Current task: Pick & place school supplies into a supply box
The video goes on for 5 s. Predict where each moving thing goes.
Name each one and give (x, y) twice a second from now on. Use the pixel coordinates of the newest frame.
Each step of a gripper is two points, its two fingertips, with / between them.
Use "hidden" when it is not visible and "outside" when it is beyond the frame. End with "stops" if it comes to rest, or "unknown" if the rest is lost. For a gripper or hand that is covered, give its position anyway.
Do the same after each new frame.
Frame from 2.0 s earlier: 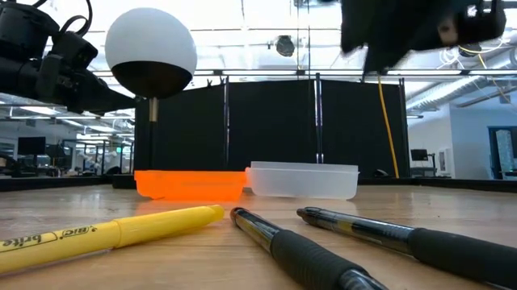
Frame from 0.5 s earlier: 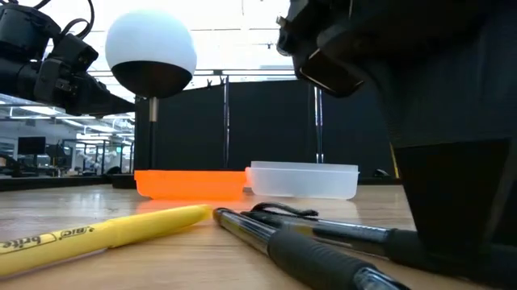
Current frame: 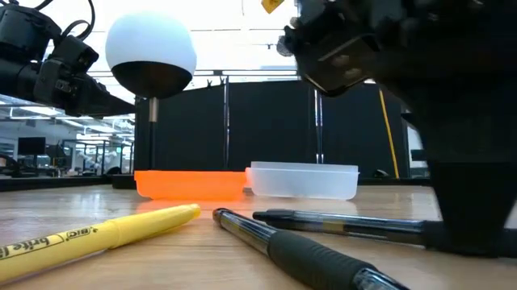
black pen with rubber grip: (392, 230) (399, 224) (360, 152) (310, 64) (292, 80) (307, 150) hidden hidden hidden hidden hidden
robot's left gripper: (138, 111)/(137, 111) (138, 112)/(137, 112) (137, 113)/(136, 112) (137, 112)/(136, 112) (137, 113)/(136, 112) (138, 110)/(137, 109) (139, 109)/(138, 108) (138, 110)/(137, 110) (137, 113)/(136, 112) (135, 111)/(134, 111) (134, 96)/(132, 96)
robot's right gripper: outside outside (456, 243)/(457, 242) (316, 51)/(319, 53) (290, 90)/(293, 91) (301, 168)/(303, 170) (312, 197)/(315, 198) (299, 187)/(315, 194) (292, 142)/(306, 151) (309, 41)/(308, 43) (371, 24)/(371, 24)

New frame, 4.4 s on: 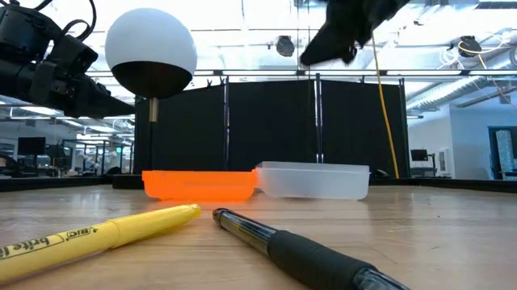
robot's left gripper: (136, 112)/(135, 112) (134, 96)/(132, 96) (134, 98)/(132, 97) (128, 63)/(128, 62) (110, 14)/(110, 14) outside outside outside outside outside outside
robot's right gripper: (301, 64)/(302, 68) (360, 19)/(360, 19) (394, 52)/(394, 52) (397, 69)/(397, 69) (402, 74)/(402, 74) (415, 76)/(415, 76) (417, 77)/(417, 77) (418, 78)/(418, 78) (418, 80)/(418, 80) stops

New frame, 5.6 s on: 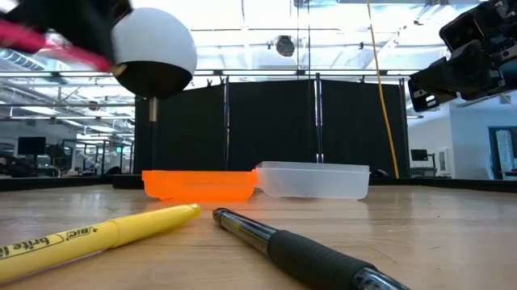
pink highlighter: (48, 46) (217, 8) (254, 39) (295, 114) (294, 159) hidden hidden hidden hidden hidden hidden
robot's left gripper: (110, 75)/(113, 73) (242, 24)/(244, 22) (271, 56)/(273, 54) (303, 115)/(304, 114) (297, 156)/(299, 155) (289, 173)/(291, 172) (286, 145)/(299, 138) outside outside (149, 16)/(149, 16) (112, 38)/(112, 38)
robot's right gripper: (419, 88)/(419, 88) (419, 88)/(419, 88) (419, 89)/(419, 89) (420, 94)/(420, 94) (420, 95)/(420, 95) (420, 94)/(420, 94) (421, 96)/(421, 96) (421, 98)/(421, 98) (418, 90)/(418, 90) (410, 62)/(410, 62) (397, 82)/(397, 82)

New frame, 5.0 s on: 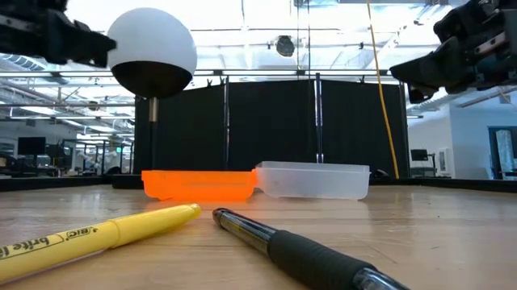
black pen with rubber grip: (304, 254) (304, 254) (304, 254) (304, 254) (304, 254) (304, 254) (305, 255) (306, 256) (331, 255) (364, 254) (374, 253)
robot's left gripper: (116, 42)/(116, 42) (105, 74)/(103, 73) (106, 79)/(105, 79) (110, 76)/(106, 75) (112, 67)/(108, 65) (112, 68)/(108, 66) (111, 72)/(107, 71) (111, 74)/(107, 73) stops
robot's right gripper: (397, 81)/(397, 81) (385, 86)/(385, 86) outside outside (230, 62)/(288, 108) (198, 159)/(272, 198) outside outside outside outside outside

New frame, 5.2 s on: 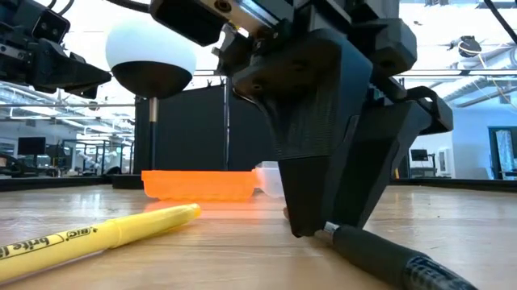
black pen with rubber grip: (372, 252) (337, 185) (301, 117) (292, 71) (300, 39) (327, 104) (327, 115) (306, 134) hidden hidden hidden
robot's left gripper: (111, 78)/(106, 76) (109, 77)/(105, 75) (109, 77)/(104, 75) (108, 77)/(104, 75) (109, 76)/(104, 75) (111, 63)/(106, 61) (109, 73)/(105, 71) stops
robot's right gripper: outside outside (316, 160)/(319, 161) (264, 3)/(267, 7) (293, 37)/(295, 39) (322, 105)/(323, 107) (329, 136)/(331, 138) (300, 137)/(302, 139) (272, 172)/(274, 174) (270, 181)/(275, 184) (272, 145)/(280, 152)

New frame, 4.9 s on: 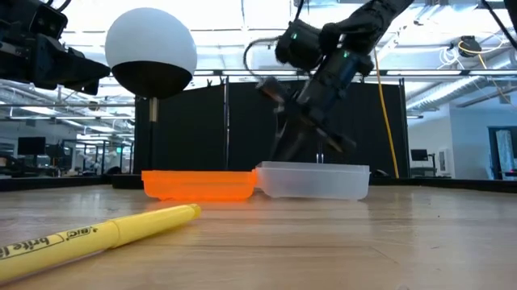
robot's left gripper: (109, 71)/(105, 70) (109, 75)/(104, 73) (112, 78)/(108, 76) (115, 76)/(115, 76) (127, 87)/(127, 87) (134, 66)/(134, 66) (134, 33)/(134, 33) (131, 35)/(131, 35) outside outside (65, 134)/outside
robot's right gripper: (271, 165)/(280, 171) (305, 18)/(306, 21) (363, 26)/(363, 26) (401, 43)/(401, 43) (410, 64)/(410, 64) (409, 60)/(409, 60) (411, 50)/(411, 50) (451, 17)/(451, 17) (452, 24)/(452, 24) (452, 29)/(452, 29) (452, 36)/(452, 36)

